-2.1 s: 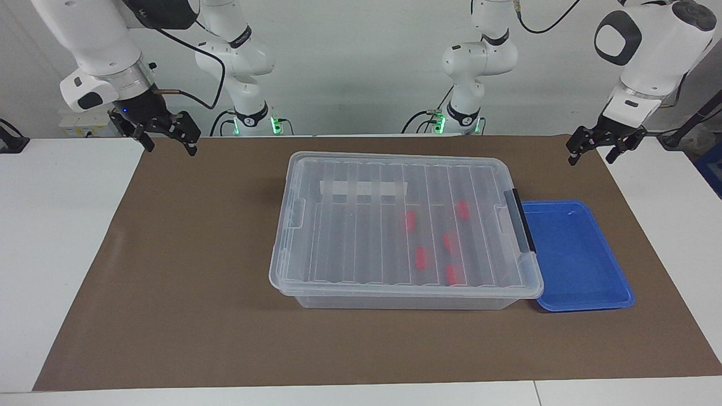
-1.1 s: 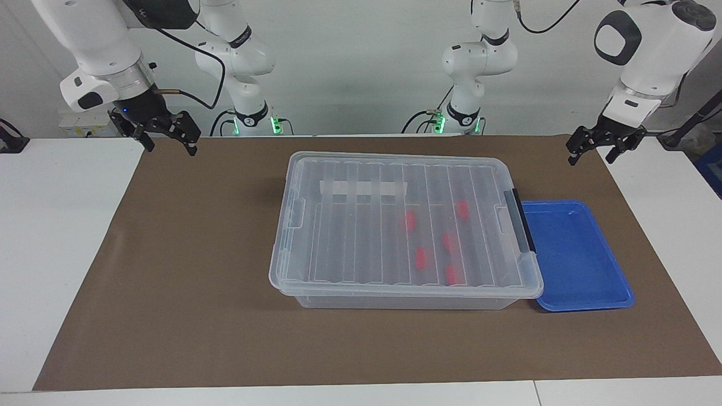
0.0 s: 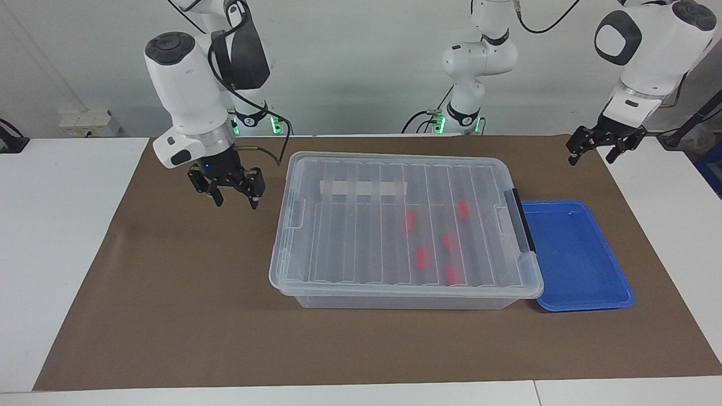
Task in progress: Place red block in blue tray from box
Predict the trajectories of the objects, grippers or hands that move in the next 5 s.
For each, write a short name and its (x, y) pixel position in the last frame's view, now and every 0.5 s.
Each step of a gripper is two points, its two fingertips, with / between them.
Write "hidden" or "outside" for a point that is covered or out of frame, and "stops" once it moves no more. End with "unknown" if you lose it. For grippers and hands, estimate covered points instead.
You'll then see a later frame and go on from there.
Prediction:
clear plastic box lid: (403, 218) (403, 218) (403, 218) (397, 218) (365, 217) (335, 217) (318, 217) (309, 217) stops
robot's left gripper: (575, 163)/(610, 160) (575, 163)/(610, 160) (575, 163)/(610, 160) (575, 163)/(610, 160) (575, 163)/(610, 160) (574, 163)/(609, 161) (573, 163)/(608, 161) (571, 163)/(606, 161) (548, 165)/(584, 164) (508, 169)/(542, 165) (472, 200)/(504, 196)
robot's right gripper: (221, 203)/(253, 205) (252, 220)/(284, 223) (261, 223)/(292, 225) (258, 221)/(288, 223) (216, 223)/(248, 224) (184, 227)/(216, 224) (171, 227)/(204, 224) (159, 226)/(192, 225) (157, 226)/(192, 225) (158, 222)/(196, 223) (159, 195)/(199, 197)

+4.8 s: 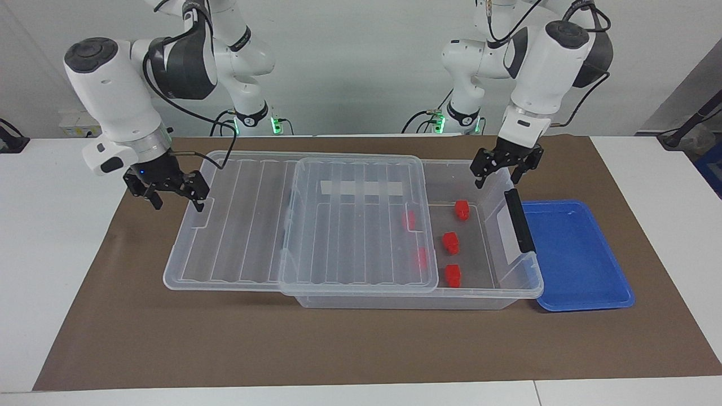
red block: (450, 242) (450, 242) (450, 242) (450, 242) (450, 242) (451, 242) (453, 241) (471, 226) (529, 204) (571, 212) (577, 224)
robot's left gripper: (481, 185)/(514, 181) (464, 215)/(496, 210) (447, 227)/(477, 223) (438, 232)/(466, 227) (435, 236)/(461, 232) (437, 241)/(460, 238) (444, 242)/(455, 241) (463, 225)/(474, 222) (518, 196)/(531, 194) (576, 207)/(589, 207) (568, 222)/(580, 221)
robot's right gripper: (161, 207)/(199, 209) (159, 173)/(199, 175) (161, 158)/(202, 160) stops

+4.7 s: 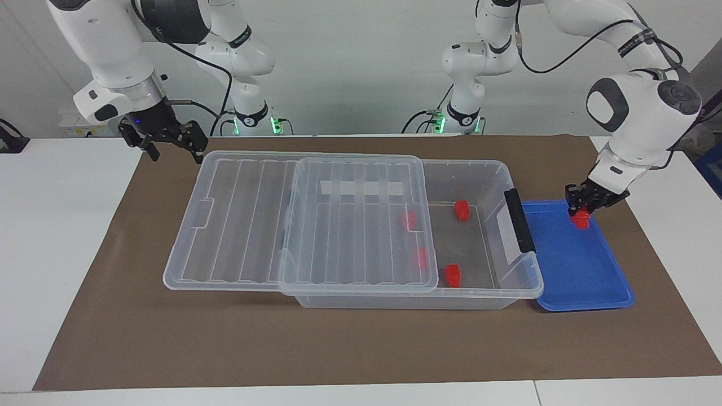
clear plastic box lid: (307, 217) (307, 217) (307, 217) (307, 217) (307, 217) (307, 217) (307, 217) (307, 217) (311, 217) (337, 217) (367, 217)
red block: (580, 219) (575, 226) (571, 234) (568, 243) (565, 245) stops
robot's left gripper: (574, 213)/(586, 213) (567, 224)/(578, 223) (564, 232)/(576, 232) (562, 240)/(573, 240) (558, 243)/(569, 243) (554, 245)/(568, 244) (554, 241)/(586, 240) (571, 216)/(607, 217) (563, 212)/(599, 213) (568, 199)/(604, 200) (568, 186)/(606, 188)
robot's right gripper: (158, 158)/(198, 160) (158, 157)/(199, 160) (159, 157)/(199, 160) (160, 162)/(194, 164) (166, 176)/(170, 176) (140, 194)/(140, 194) (139, 214)/(140, 214) (167, 216)/(167, 216) (179, 217)/(180, 217) (210, 216)/(210, 216) (253, 209)/(254, 209)

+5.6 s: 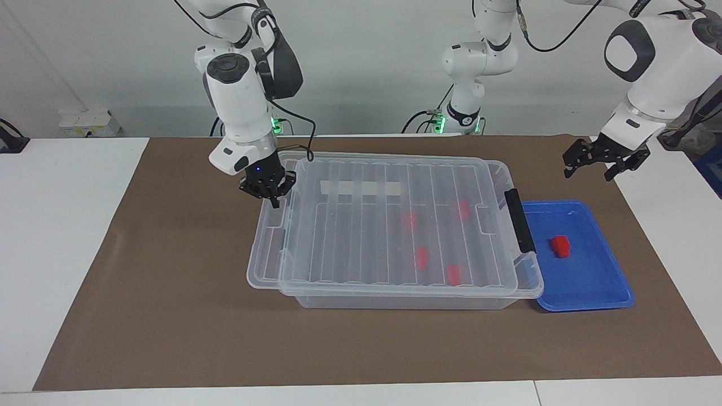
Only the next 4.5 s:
clear plastic box lid: (381, 217) (381, 217) (392, 217) (402, 218) stops
robot's left gripper: (570, 175)/(607, 177) (576, 159)/(614, 161) (576, 153)/(616, 155) (533, 145)/(576, 152) (543, 146)/(585, 152) stops
robot's right gripper: (276, 205)/(276, 205) (249, 211)/(249, 211) (270, 208)/(270, 208) (279, 208)/(279, 208) (255, 206)/(264, 206) (198, 183)/(236, 185) (179, 168)/(219, 171) (174, 164)/(215, 167) (177, 159)/(218, 162) (182, 156)/(222, 159)

